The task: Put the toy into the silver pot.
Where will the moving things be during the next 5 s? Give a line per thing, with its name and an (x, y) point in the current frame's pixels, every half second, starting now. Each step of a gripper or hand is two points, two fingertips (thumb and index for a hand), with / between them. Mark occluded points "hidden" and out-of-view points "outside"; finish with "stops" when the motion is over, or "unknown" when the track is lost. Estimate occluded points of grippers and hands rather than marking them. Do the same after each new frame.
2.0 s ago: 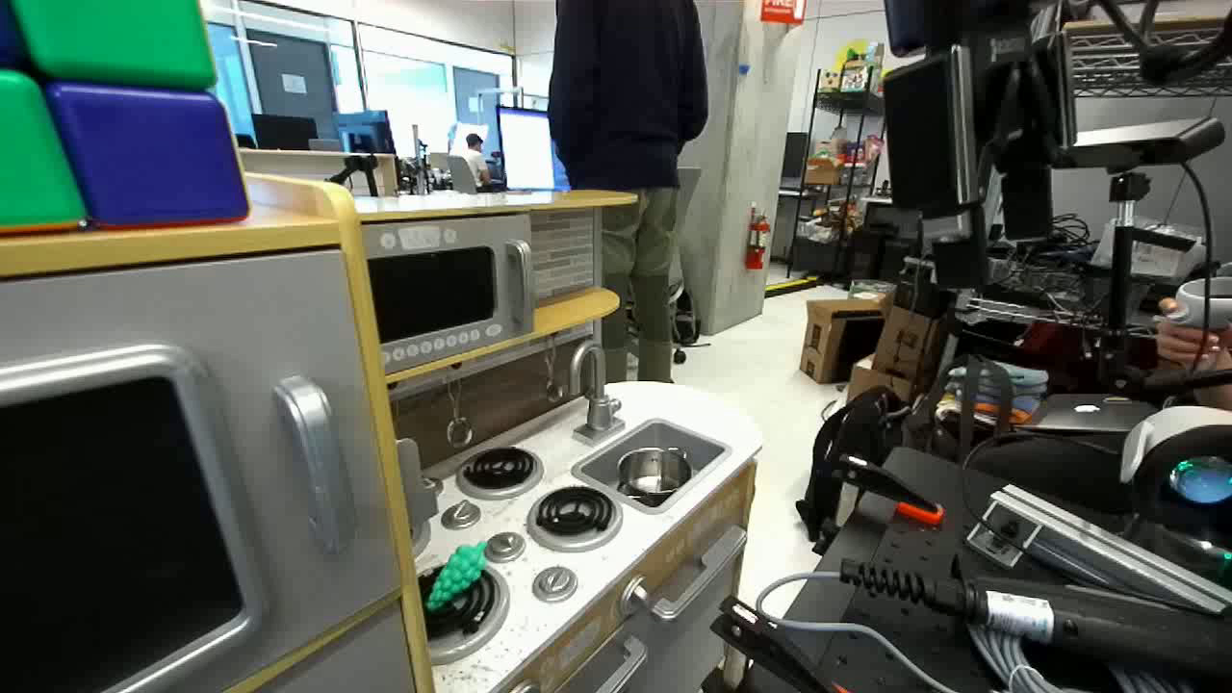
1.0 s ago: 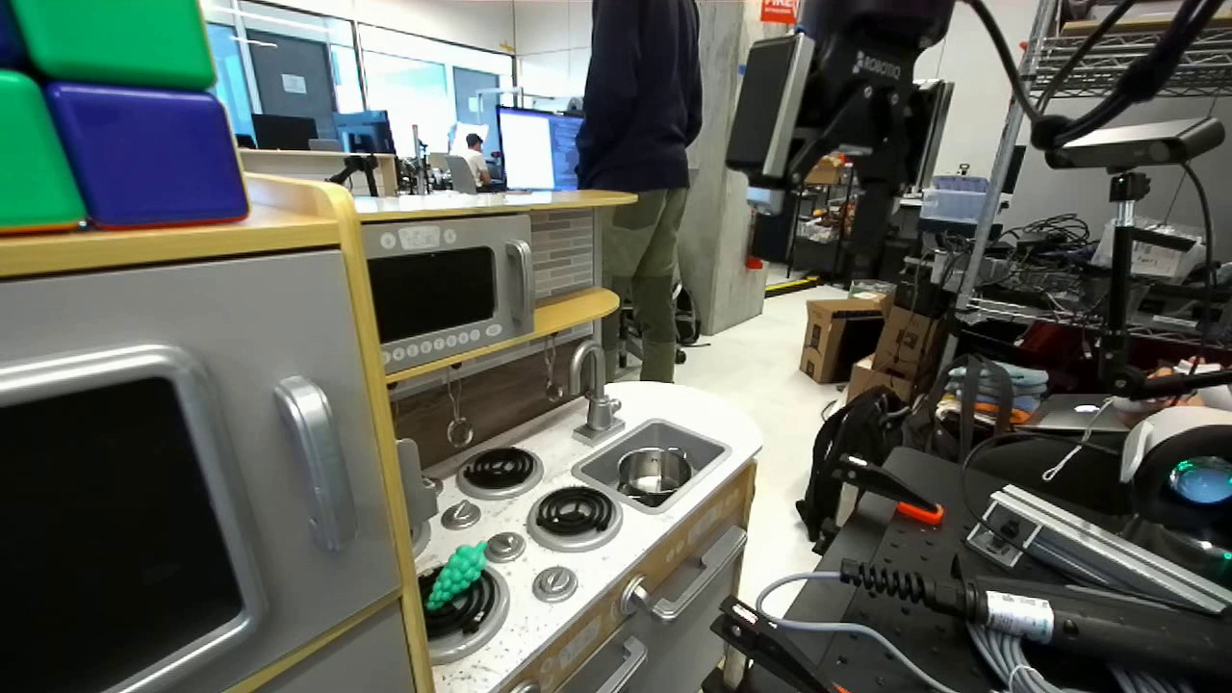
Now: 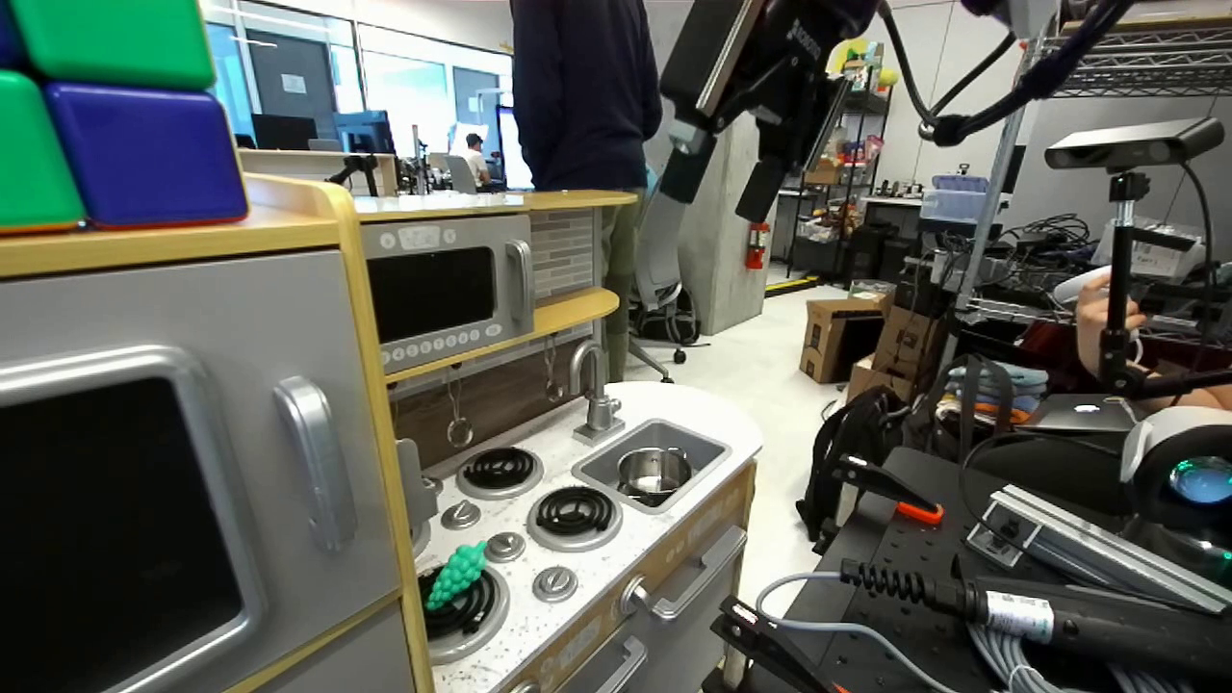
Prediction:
operator's hand: (1101, 281)/(1082, 300) (1081, 316)/(1062, 332) (1063, 323)/(1055, 341) (1119, 334)/(1095, 353) (1105, 325)/(1080, 342) (1131, 321)/(1112, 341) (1095, 367)/(1068, 383) (1050, 402)/(1016, 426) (1031, 451)/(999, 461) (1067, 416)/(1035, 425) (1124, 351)/(1090, 365)
gripper: (746, 218)/(678, 200) (745, 208)/(722, 194) (716, 235)/(700, 242) (729, 249)/(723, 261) (772, 249)/(823, 252) (775, 243)/(840, 241) (714, 239)/(761, 253) (635, 250)/(656, 284) (603, 303)/(610, 343) (586, 360)/(584, 401) (563, 364)/(555, 406)

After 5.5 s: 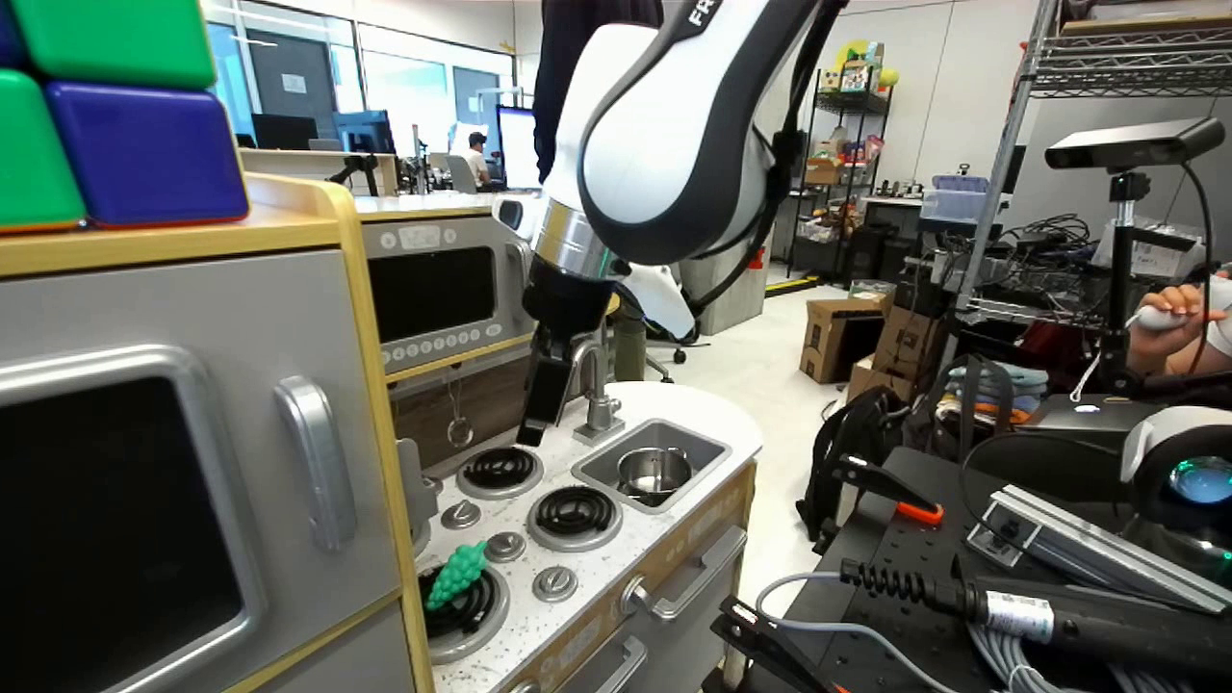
operator's hand: (1176, 291)/(1142, 308) (1162, 265)/(1129, 281) (1158, 270)/(1124, 282) (1160, 268)/(1127, 286) (1142, 314)/(1111, 332) (1117, 341)/(1086, 358) (1090, 357)/(1060, 373) (1064, 372)/(1034, 388) (1106, 390)/(1077, 407) (1123, 403)/(1089, 421) (1130, 410)/(1097, 429)
gripper: (534, 390)/(529, 439) (520, 419)/(518, 469) (520, 424)/(539, 473) (512, 414)/(552, 459) (521, 423)/(570, 465) (472, 456)/(508, 511) (460, 473)/(480, 530) (490, 477)/(512, 522) (495, 476)/(518, 518) (491, 491)/(513, 538) (466, 492)/(481, 546)

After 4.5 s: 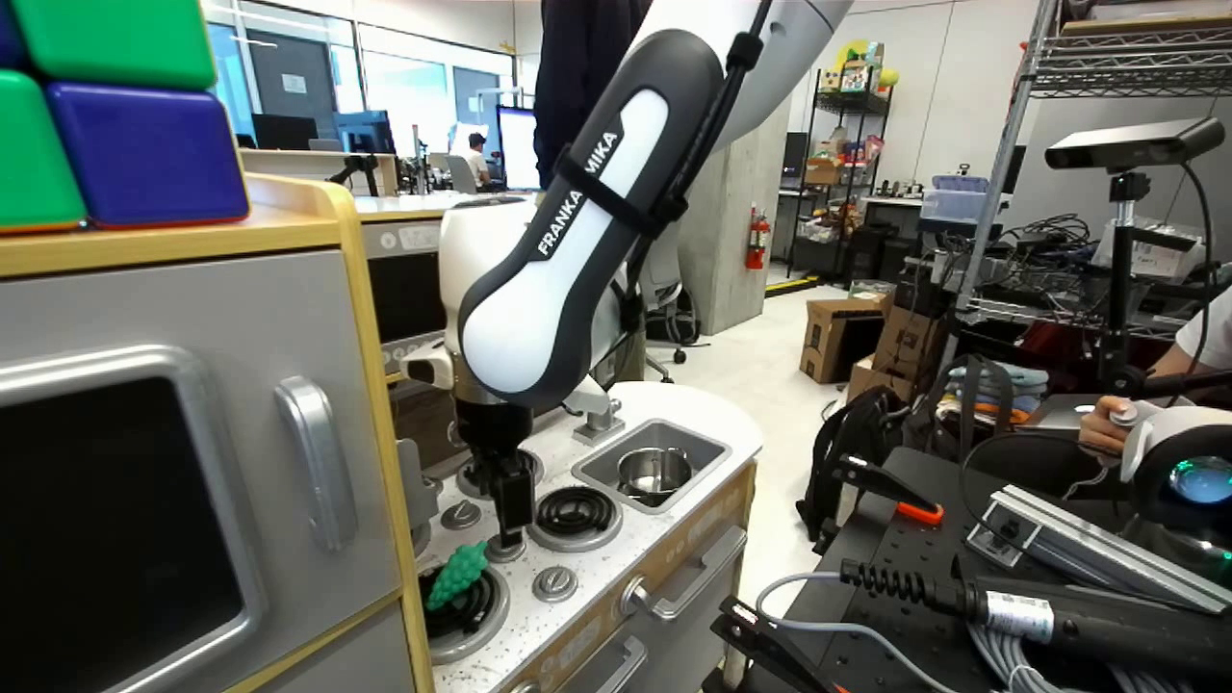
green toy grapes: (456, 576) (456, 576) (456, 576) (456, 576) (456, 576) (454, 577) (461, 566) (499, 512) (565, 485) (630, 457) (667, 447)
operator's hand: (1124, 404)/(1090, 422) (1129, 410)/(1096, 430) (1120, 416)/(1084, 435) (1113, 436)/(1074, 455) (1084, 450)/(1051, 468) (1065, 451)/(1036, 470) (1076, 426)/(1051, 442) (1113, 350)/(1088, 366) outside outside outside
gripper: (491, 492)/(512, 539) (464, 493)/(479, 548) (463, 513)/(478, 571) (466, 517)/(479, 575) (453, 529)/(466, 588) (457, 538)/(463, 581) (463, 543)/(466, 567) (507, 486)/(507, 507) (613, 458)/(609, 475) (661, 443)/(649, 455) (698, 425)/(681, 432)

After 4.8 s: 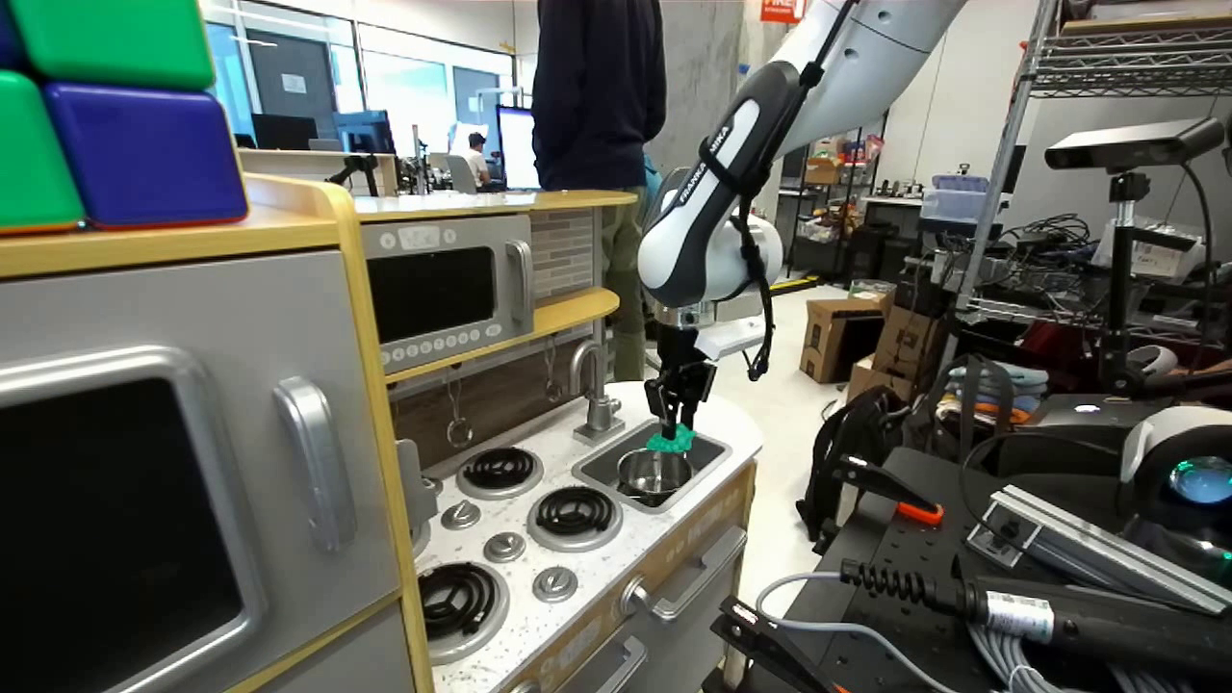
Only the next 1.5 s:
green toy grapes: (670, 441) (663, 457) (656, 472) (651, 485)
gripper: (686, 429)/(671, 438) (702, 415)/(684, 421) (698, 403)/(672, 410) (694, 408)/(651, 422)

